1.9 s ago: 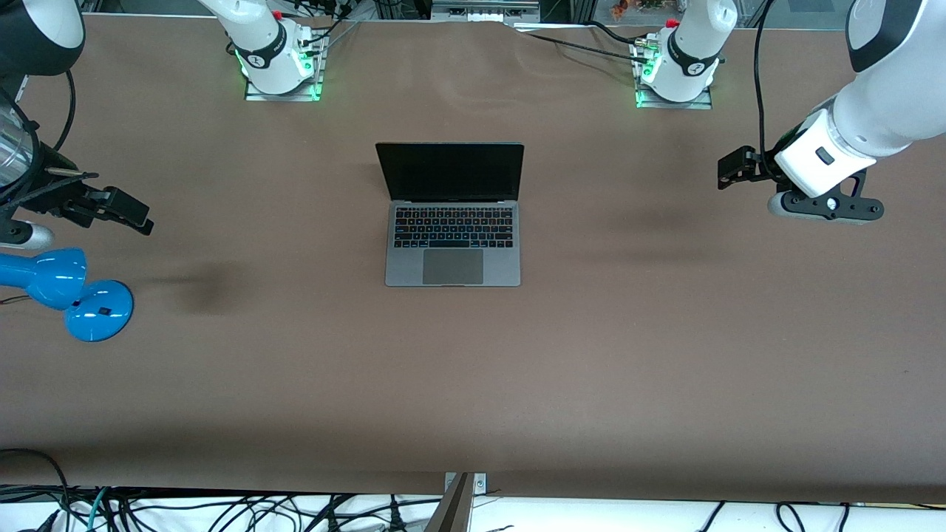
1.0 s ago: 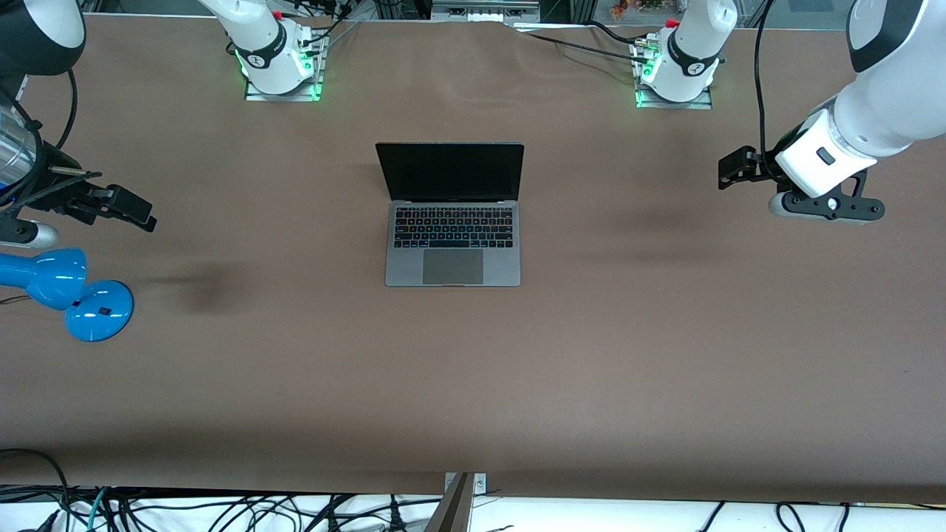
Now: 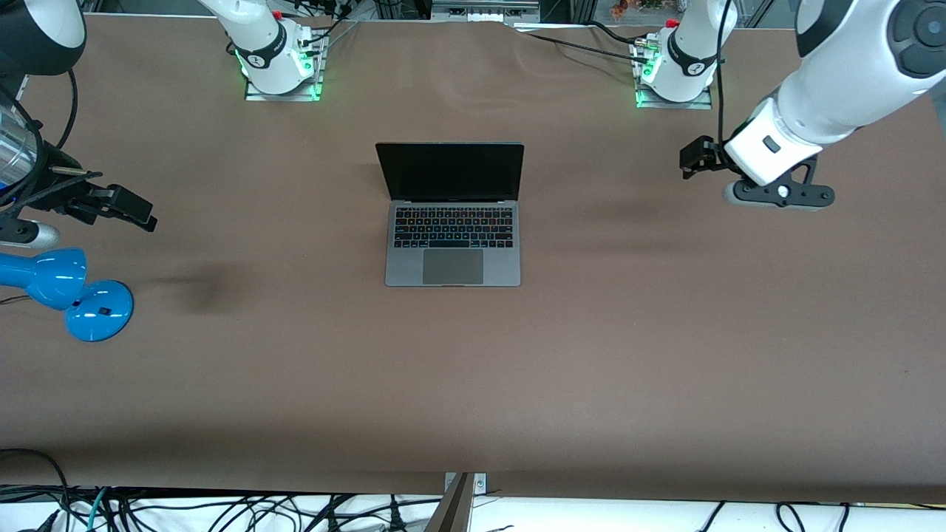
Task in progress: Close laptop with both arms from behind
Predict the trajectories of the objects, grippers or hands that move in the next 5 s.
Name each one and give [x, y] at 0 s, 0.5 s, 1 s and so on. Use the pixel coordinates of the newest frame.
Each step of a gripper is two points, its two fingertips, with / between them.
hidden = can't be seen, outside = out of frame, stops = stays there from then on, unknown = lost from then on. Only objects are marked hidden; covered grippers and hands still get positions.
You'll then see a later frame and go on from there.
robot's left gripper: [686, 174]/[741, 178] [673, 162]/[728, 167] [660, 150]/[715, 154] [597, 121]/[650, 125] [565, 104]/[606, 107] [564, 93]/[567, 93] [553, 88]/[553, 88] [536, 95]/[537, 95] [524, 107]/[524, 107] [522, 123]/[523, 123] [518, 130]/[518, 130]
robot's right gripper: [97, 220]/[152, 227] [97, 220]/[152, 227] [102, 219]/[157, 225] [116, 217]/[171, 222] [202, 214]/[246, 214] [285, 204]/[327, 199] [343, 182]/[381, 182] [387, 164]/[396, 165] [390, 137]/[391, 137] [384, 125]/[385, 125] [391, 123]/[391, 123]

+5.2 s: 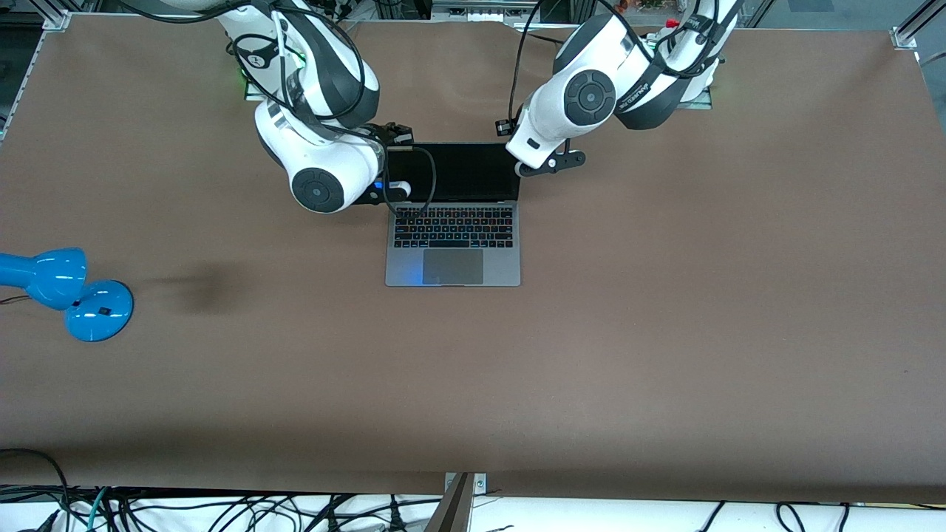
grey laptop: [452, 213] [452, 214] [452, 218] [452, 226] [452, 237] stops
robot's left gripper: [516, 129]/[516, 129] [515, 141]/[515, 141] [515, 148]/[515, 148] [514, 161]/[514, 161] [512, 176]/[512, 176] [515, 198]/[515, 198] [516, 215]/[516, 215] [517, 226]/[518, 226] [519, 234]/[520, 234] [520, 247]/[520, 247] [516, 254]/[516, 254]
robot's right gripper: [392, 127]/[392, 127] [389, 136]/[389, 136] [388, 144]/[388, 144] [388, 160]/[388, 160] [382, 185]/[383, 185] [381, 204]/[381, 204] [385, 220]/[385, 220] [383, 241]/[383, 241] [385, 256]/[385, 256] [388, 259]/[389, 259] [389, 265]/[389, 265]

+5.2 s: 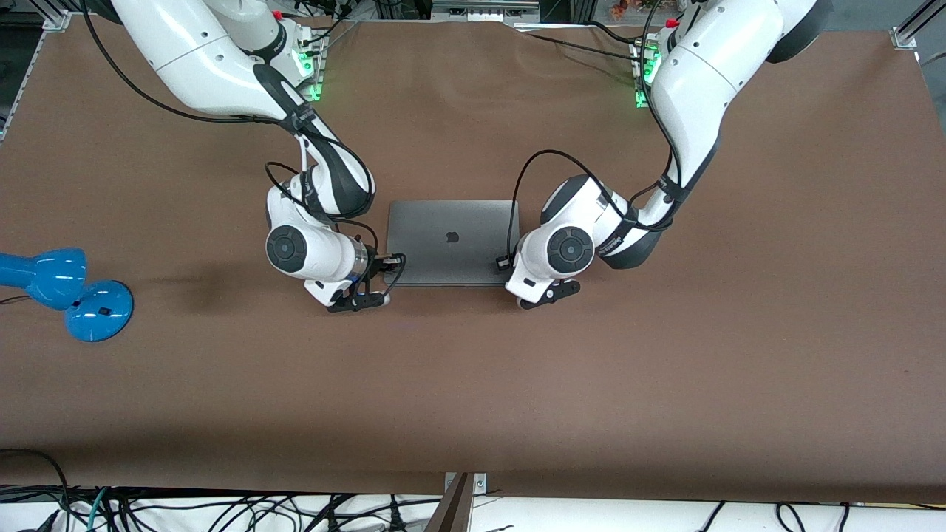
robot's left gripper: [516, 257]/[517, 257] [513, 262]/[514, 262] [514, 264]/[515, 264] [514, 265]/[514, 265] [513, 271]/[528, 266] [536, 245]/[578, 238] [607, 205]/[656, 200] [679, 192]/[735, 189] [733, 191]/[792, 188] [750, 179]/[811, 178] [769, 185]/[830, 182]
robot's right gripper: [391, 269]/[391, 269] [392, 271]/[392, 271] [392, 272]/[393, 272] [392, 273]/[393, 273] [384, 275]/[393, 274] [324, 276]/[363, 272] [223, 232]/[273, 234] [142, 207]/[201, 214] [74, 201]/[135, 211] [78, 186]/[138, 196] [93, 186]/[148, 195]

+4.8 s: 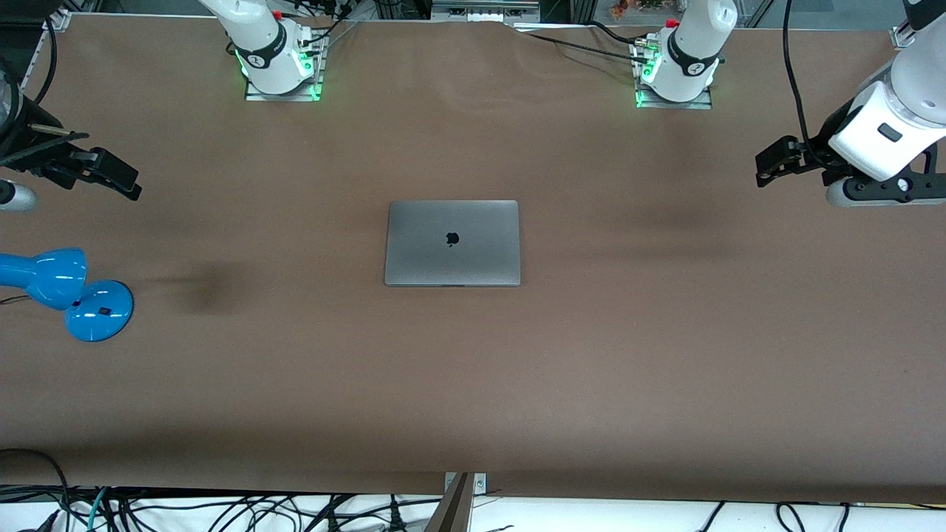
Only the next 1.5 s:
robot's left gripper: [760, 181]/[822, 179] [759, 195]/[818, 192] [779, 185]/[838, 181] [795, 181]/[856, 175]

